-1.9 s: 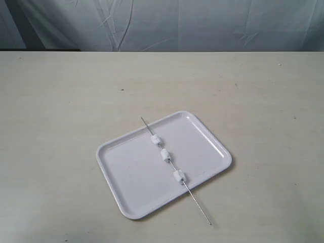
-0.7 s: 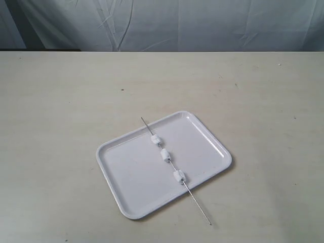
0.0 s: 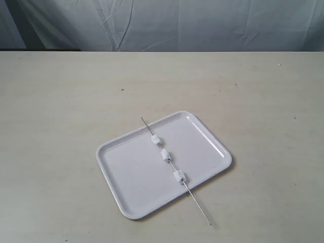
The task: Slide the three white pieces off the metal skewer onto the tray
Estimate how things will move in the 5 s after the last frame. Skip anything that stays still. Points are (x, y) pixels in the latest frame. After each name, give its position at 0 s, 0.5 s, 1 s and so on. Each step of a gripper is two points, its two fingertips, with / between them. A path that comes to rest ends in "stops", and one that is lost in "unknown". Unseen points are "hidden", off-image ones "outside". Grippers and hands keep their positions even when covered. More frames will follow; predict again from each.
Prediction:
metal skewer: (176, 171) (176, 171) (176, 171) (176, 171) (172, 172) (166, 173) (163, 173) (174, 168) (175, 168) (172, 163) (171, 159)
white piece: (156, 140) (156, 140) (156, 140) (156, 140) (150, 142) (141, 145) (136, 146) (146, 138) (149, 136) (150, 130) (155, 124)
white piece: (166, 155) (166, 155) (166, 155) (166, 155) (161, 156) (153, 159) (149, 159) (158, 151) (160, 150) (159, 144) (161, 139)
white piece: (180, 176) (180, 176) (180, 176) (180, 176) (177, 177) (171, 179) (169, 178) (177, 171) (177, 171) (172, 166) (171, 160)
robot's left gripper: outside outside outside (13, 133)/(14, 133) (35, 136)/(45, 136) (34, 134)/(46, 134) (47, 125)/(57, 122) (78, 151)/(84, 143) (101, 175)/(107, 168) (112, 160)/(121, 149) (142, 153)/(153, 146)
robot's right gripper: outside outside outside (278, 159)/(278, 159) (195, 205)/(208, 197) (184, 209)/(189, 204) (184, 207)/(185, 206) (194, 197)/(195, 196) (192, 197)/(193, 196) (184, 193)/(185, 193) (186, 188)/(187, 188)

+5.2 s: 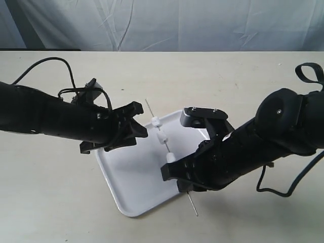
metal skewer: (171, 157) (167, 172) (166, 173) (166, 175) (167, 180) (168, 184) (186, 197) (216, 215) (210, 178) (184, 167) (173, 169)
white piece: (156, 122) (152, 135) (147, 134) (145, 135) (147, 138) (149, 141) (146, 141) (140, 138) (160, 153) (165, 128) (167, 123)
white piece: (162, 137) (157, 149) (153, 148) (152, 148) (153, 151) (155, 154) (172, 170) (201, 194) (192, 150) (172, 141) (162, 142)
white piece: (171, 158) (165, 170) (163, 170) (163, 171) (164, 175) (165, 178) (188, 197) (224, 226) (211, 183) (184, 170) (173, 170)
robot's left gripper: (137, 143)/(149, 134) (153, 148)/(165, 139) (146, 146)/(158, 137) (148, 145)/(161, 135) (152, 143)/(159, 138) (154, 144)/(160, 138) (149, 142)/(155, 137) (141, 138)/(147, 134) (149, 146)/(163, 135) (157, 149)/(171, 138) (155, 148)/(169, 137)
robot's right gripper: (180, 187)/(181, 186) (171, 199)/(172, 199) (170, 212)/(171, 212) (178, 204)/(179, 204) (171, 207)/(172, 206) (173, 213)/(174, 212) (183, 233)/(184, 233) outside (227, 220)/(229, 220) (197, 203)/(198, 203) (184, 200)/(185, 200)

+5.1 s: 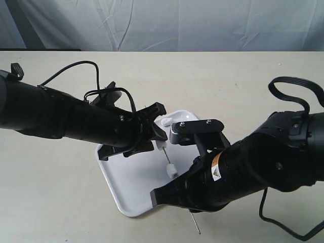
metal skewer: (172, 170) (170, 169) (168, 169) (178, 188) (196, 202) (196, 191) (180, 167) (165, 144) (163, 139) stops
white piece: (161, 143) (160, 144) (159, 145) (154, 145) (142, 140) hidden hidden hidden hidden hidden hidden
white piece: (172, 171) (170, 170) (168, 171) (179, 189) (201, 209) (202, 200) (185, 176) (168, 151) (166, 147) stops
robot's left gripper: (155, 148)/(168, 137) (158, 147)/(168, 139) (161, 147)/(169, 141) (159, 145)/(165, 141) (135, 136)/(141, 132) (148, 145)/(161, 135) (160, 150)/(173, 139) (165, 151)/(178, 142) (168, 151)/(179, 142) (170, 150)/(179, 143) (172, 149)/(179, 143)
robot's right gripper: (181, 202)/(182, 202) (176, 203)/(177, 202) (176, 202)/(177, 202) (185, 218)/(186, 218) outside (222, 225)/(223, 224) (197, 199)/(198, 198) (174, 180)/(175, 180) (175, 176)/(176, 175) stops

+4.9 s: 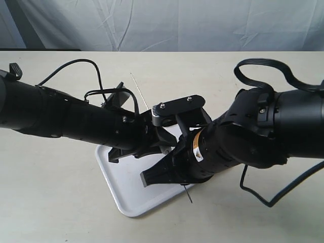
metal skewer: (161, 138) (161, 141) (179, 178) (195, 180) (208, 172) (212, 165) (178, 162) (167, 167) (170, 170) (176, 166) (178, 165)
white piece: (166, 148) (166, 149) (159, 141) (161, 141) (165, 145) (168, 146) (166, 142) hidden (166, 142) stops
robot's left gripper: (171, 150)/(179, 143) (172, 149)/(178, 144) (161, 145)/(167, 141) (142, 125)/(148, 122) (152, 135)/(166, 126) (144, 149)/(160, 142) (115, 136)/(132, 131) (91, 132)/(109, 128) (54, 133)/(74, 131) (9, 102)/(18, 103) outside
robot's right gripper: (175, 174)/(176, 174) (177, 176)/(178, 175) (190, 200)/(191, 200) outside (259, 242)/(260, 242) (241, 200)/(241, 199) (195, 198)/(196, 198) (185, 200)/(186, 199) (185, 207)/(197, 197) (160, 138)/(174, 129) (223, 143)/(238, 133)

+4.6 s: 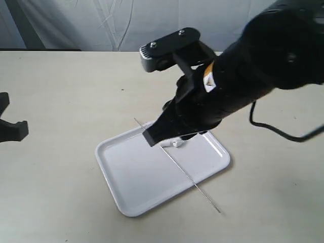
robot's left gripper: outside/(7, 96) outside outside outside outside outside outside outside outside outside outside
robot's right gripper: (165, 131)/(179, 121) (235, 146)/(252, 137) outside outside outside outside outside outside stops

